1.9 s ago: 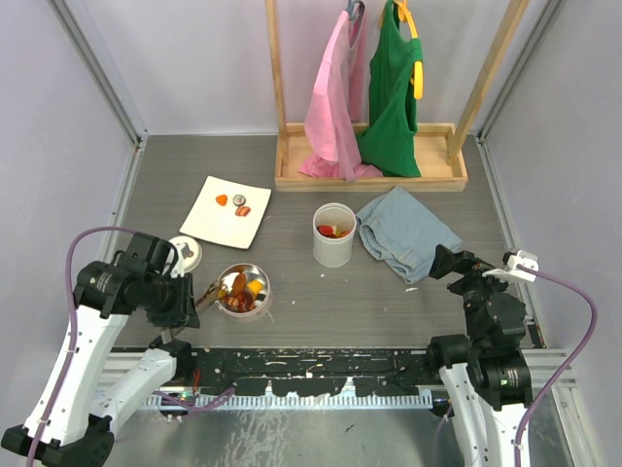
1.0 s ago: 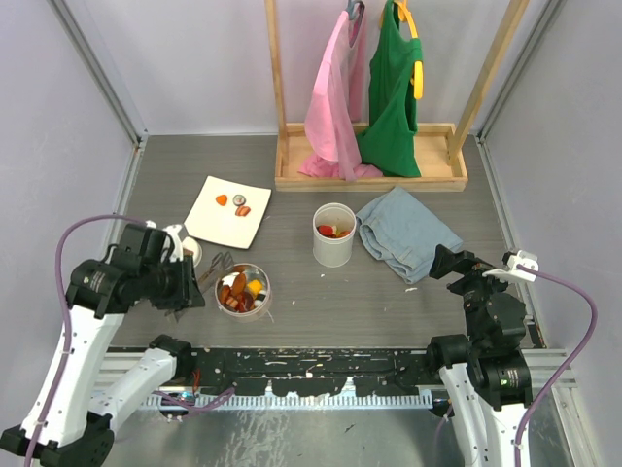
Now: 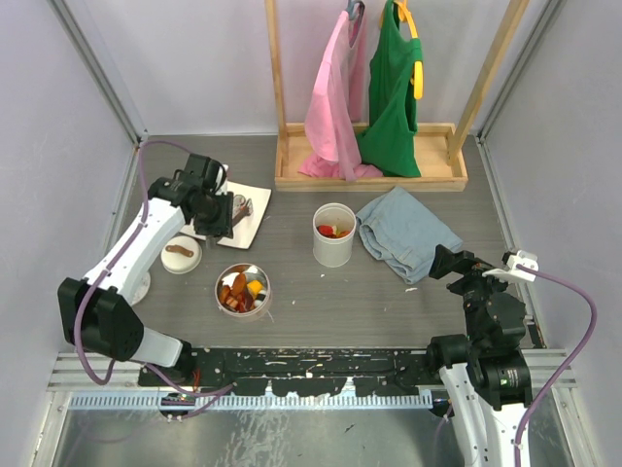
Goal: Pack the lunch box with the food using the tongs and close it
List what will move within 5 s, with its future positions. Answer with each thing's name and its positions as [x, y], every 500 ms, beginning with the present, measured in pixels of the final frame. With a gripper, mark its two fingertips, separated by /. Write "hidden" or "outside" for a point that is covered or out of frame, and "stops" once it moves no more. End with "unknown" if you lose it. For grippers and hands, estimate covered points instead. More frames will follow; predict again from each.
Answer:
metal tongs: [227, 222] [227, 222] [227, 220] [227, 218] [226, 219] [221, 226] [218, 239] [213, 261] [208, 283] [209, 292] [209, 294]
red-brown striped meat piece: [243, 211] [241, 211] [239, 211] [239, 210] [238, 209] [235, 214] [236, 223] [236, 242] [233, 263] [233, 273] [234, 277]
robot's left gripper: [219, 235]/[231, 235] [215, 234]/[228, 235] [216, 229]/[229, 230] [215, 230]/[228, 231] [217, 231]/[227, 232] [211, 237]/[221, 238] [212, 247]/[222, 248] [206, 275]/[216, 276] [198, 300]/[208, 300] [199, 306]/[209, 306] [197, 308]/[209, 307]

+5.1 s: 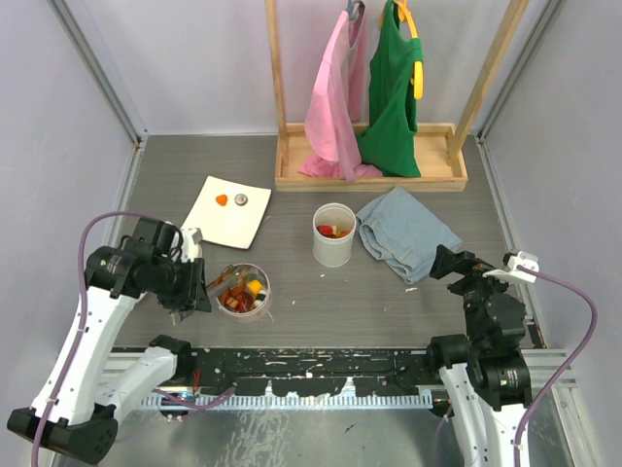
metal tongs: [209, 294] [206, 291] [208, 253] [219, 214] [232, 206] [230, 207] [228, 209] stops
robot's left gripper: [197, 308]/[209, 307] [195, 304]/[208, 304] [199, 266]/[212, 266] [209, 225]/[224, 225] [218, 215]/[233, 215] [217, 219]/[232, 218] [220, 222]/[232, 221] [223, 224]/[231, 224] [223, 226]/[231, 226] [222, 226]/[234, 226] [219, 230]/[232, 229]
robot's right gripper: [441, 245]/[476, 257] [434, 245]/[468, 255] [408, 231]/[443, 239] [409, 239]/[444, 246] stops

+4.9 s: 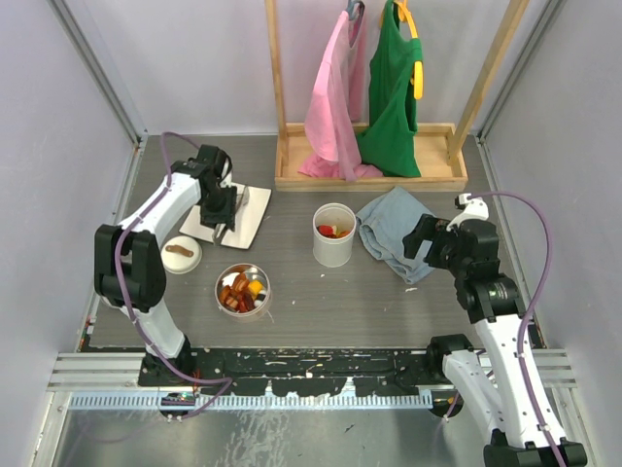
metal tongs: [228, 213] [227, 215] [225, 217] [223, 223] [220, 238] [213, 266] [204, 287] [206, 289] stops
round sushi roll: [238, 198] [237, 199] [237, 203] [237, 209] [239, 219] [234, 245] [226, 266] [228, 267] [230, 268] stops
robot's left gripper: [219, 229]/[232, 228] [220, 230]/[230, 230] [217, 227]/[226, 226] [215, 236]/[224, 236] [213, 252]/[222, 252] [206, 281]/[216, 281] [197, 303]/[207, 303] [197, 306]/[207, 306] stops

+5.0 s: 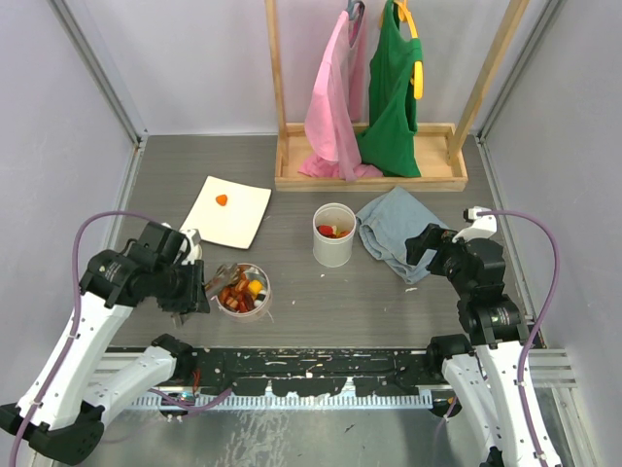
metal tongs: [206, 293] [206, 292] [201, 283] [213, 235] [212, 214] [212, 210] [212, 206] [213, 211] [213, 224] [212, 258] [210, 293]
round sushi roll: [229, 272] [230, 275] [233, 289] [233, 289] [233, 289] [233, 289] [233, 289] [233, 289] [233, 289] hidden hidden
orange food piece: [222, 199] [222, 199] [222, 199] [222, 199] [222, 199] [222, 199] [219, 199] [222, 202] [229, 215] [235, 243] [240, 272]
robot's left gripper: [196, 309]/[208, 308] [195, 308]/[208, 307] [192, 299]/[206, 299] [203, 245]/[219, 245] [200, 225]/[215, 223] [203, 226]/[218, 224] [204, 220]/[216, 218] [205, 225]/[215, 223] [208, 229]/[218, 229] [210, 268]/[220, 269] [196, 316]/[206, 315]

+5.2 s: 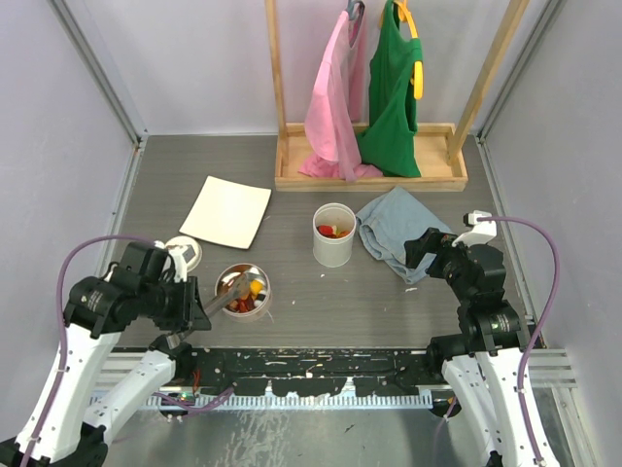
metal tongs: [209, 309] [211, 311] [213, 303] [229, 277] [258, 255] [283, 258] [294, 271] [297, 281] [297, 285] stops
orange food piece: [243, 286] [246, 290] [250, 297] [252, 301] [252, 301] [252, 301] [252, 301] hidden hidden hidden hidden
robot's left gripper: [200, 325]/[209, 324] [202, 327]/[212, 327] [201, 323]/[214, 323] [222, 288]/[232, 287] [255, 271]/[266, 271] [278, 272]/[291, 271] [291, 285]/[304, 284] [293, 289]/[307, 287] [289, 299]/[307, 297] [286, 300]/[313, 297] [286, 285]/[319, 283]

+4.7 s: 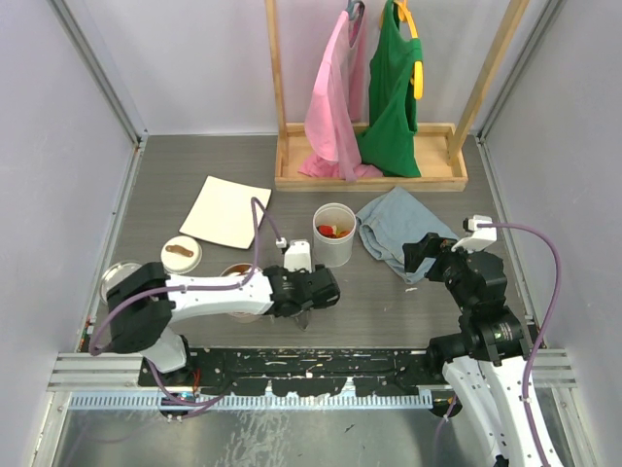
white round lid with brown handle: [181, 254] [181, 254] [181, 254] [181, 254] [181, 254] [181, 254] [180, 253] [175, 245] [177, 207] [249, 193] [300, 206]
robot's left gripper: [288, 297]/[318, 295] [257, 273]/[293, 267] [194, 260]/[231, 247] [170, 261]/[199, 237] [170, 265]/[193, 243] [174, 261]/[188, 246] [173, 256]/[182, 247] [175, 241]/[176, 241] [177, 203]/[178, 203] [251, 188]/[252, 188] [306, 206]/[307, 206]
robot's right gripper: [405, 245]/[439, 249] [405, 245]/[439, 249] [405, 244]/[439, 249] [405, 245]/[439, 249] [405, 245]/[439, 250] [405, 245]/[439, 250] [405, 245]/[439, 250] [405, 245]/[439, 250] [386, 240]/[417, 248] [376, 223]/[404, 236] [368, 220]/[390, 239]

